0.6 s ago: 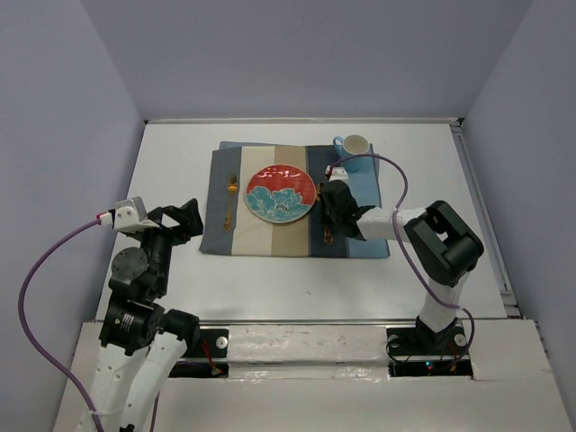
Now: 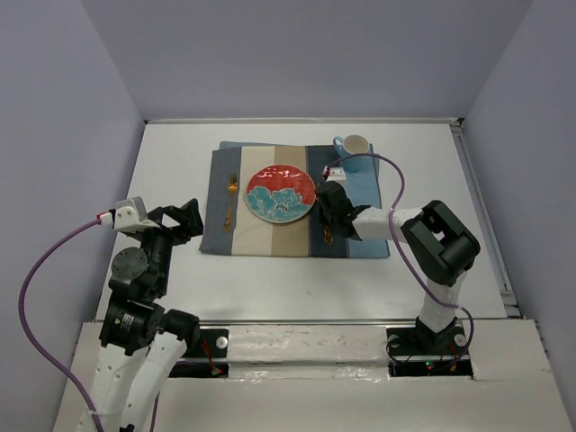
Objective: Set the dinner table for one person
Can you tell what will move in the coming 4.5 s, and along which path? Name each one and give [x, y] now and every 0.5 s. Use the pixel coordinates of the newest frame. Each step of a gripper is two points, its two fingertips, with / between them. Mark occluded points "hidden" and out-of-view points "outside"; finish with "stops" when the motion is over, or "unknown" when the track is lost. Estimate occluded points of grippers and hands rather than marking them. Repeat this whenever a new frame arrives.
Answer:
gold spoon: [324, 213] [329, 206] [334, 200] [333, 204] [334, 200] [334, 196] stops
robot's left gripper: [162, 206]/[194, 198] [163, 205]/[195, 198] [163, 205]/[195, 198] [163, 205]/[195, 198] [163, 205]/[195, 198] [163, 205]/[195, 198] [164, 205]/[196, 198] [165, 205]/[197, 198] [164, 205]/[197, 200] [173, 204]/[204, 204]
robot's right gripper: [325, 211]/[326, 211] [328, 206]/[328, 206] [334, 196]/[334, 196] [334, 196]/[334, 196] [336, 196]/[336, 196] [334, 191]/[334, 191] [333, 189]/[338, 189] [325, 179]/[342, 178] [342, 180]/[369, 176] [393, 180]/[421, 177]

